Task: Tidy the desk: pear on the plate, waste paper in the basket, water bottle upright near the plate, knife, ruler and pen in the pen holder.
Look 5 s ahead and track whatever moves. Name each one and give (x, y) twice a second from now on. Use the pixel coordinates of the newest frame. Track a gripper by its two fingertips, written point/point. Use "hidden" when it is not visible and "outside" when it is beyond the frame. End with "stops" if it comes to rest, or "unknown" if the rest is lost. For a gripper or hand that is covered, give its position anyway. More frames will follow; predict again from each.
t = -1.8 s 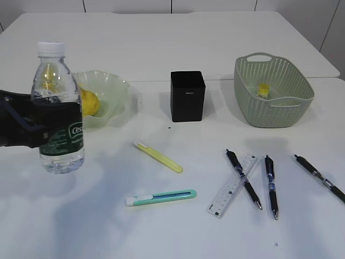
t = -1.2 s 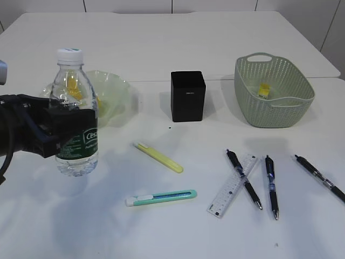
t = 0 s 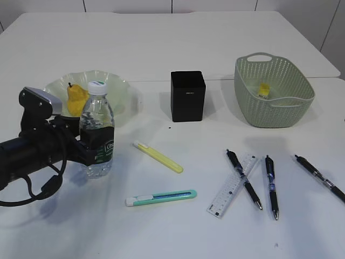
robot's left gripper: (96, 123)/(110, 130) (100, 123)/(113, 130) (97, 121)/(112, 128) (94, 123)/(112, 131) (92, 114)/(112, 124) (81, 69)/(104, 82) (20, 48)/(48, 49) outside/(10, 72) outside outside outside
robot's right gripper: outside outside outside outside outside outside outside outside outside (333, 131)/outside (250, 105)/(269, 99)

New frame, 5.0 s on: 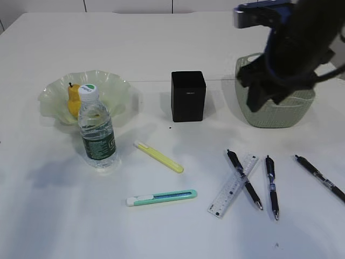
robot's right gripper: (250, 105)/(269, 99) (185, 96)/(201, 89) (167, 120)/(183, 112) (145, 129)/(159, 121) (142, 140)/(156, 132) (140, 144)/(153, 136) (141, 154)/(154, 146) (142, 154)/(154, 147) (143, 156)/(155, 148) (147, 154)/(153, 150) (147, 153)/(152, 150)

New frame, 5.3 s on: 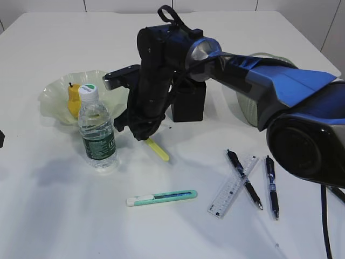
yellow utility knife: (151, 144) (152, 124) (169, 88) (205, 71) (221, 77) (214, 69) (207, 61) (194, 53) (187, 49) (185, 64) (182, 84)
robot's right gripper: (139, 134)/(144, 131) (137, 115)/(142, 112) (154, 75)/(160, 72) (202, 52)/(209, 50) (233, 100)/(240, 98) (228, 105)/(234, 102) (201, 51)/(207, 49) (185, 40)/(191, 38) (184, 37)/(190, 36) (182, 57)/(188, 55) (181, 63)/(188, 60)

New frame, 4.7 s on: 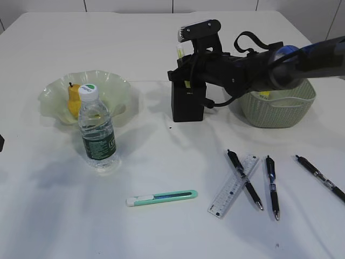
yellow utility knife: (184, 73) (181, 90) (181, 90) (181, 90) (181, 90) hidden hidden hidden hidden hidden hidden
robot's right gripper: (182, 63)/(187, 61) (179, 63)/(190, 60) (190, 58)/(201, 53) (200, 79)/(211, 70) (182, 118)/(187, 104) (163, 160)/(164, 146) (140, 174)/(141, 159) (138, 191)/(140, 172) (142, 201)/(143, 182) (146, 204)/(148, 185) (145, 205)/(147, 186)

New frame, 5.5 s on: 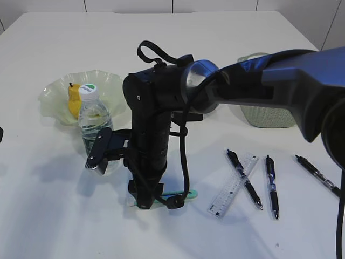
teal utility knife: (161, 198) (161, 198) (161, 198) (161, 198) (163, 201) (160, 199) (169, 149) (179, 98) (186, 54) (183, 49) (185, 71)
robot's right gripper: (144, 204)/(146, 185) (143, 204)/(146, 185) (143, 211)/(145, 191) (145, 207)/(146, 192) (146, 205)/(147, 196) (142, 202)/(143, 195) (147, 151)/(150, 144) (183, 79)/(187, 76) (175, 35)/(180, 32) (178, 37)/(184, 35) (180, 57)/(186, 55)

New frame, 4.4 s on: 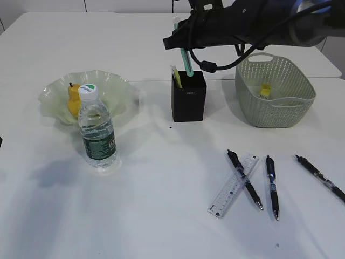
teal utility knife: (183, 47) (185, 67) (185, 87) stops
robot's right gripper: (178, 36)/(183, 34) (180, 54)/(186, 52) (177, 62)/(190, 59) (167, 31)/(182, 29) (203, 46)/(219, 41) (242, 93)/(261, 88) (233, 127)/(255, 135) (242, 142)/(264, 155) (245, 151)/(270, 165) (236, 145)/(260, 158) (237, 152)/(261, 165)

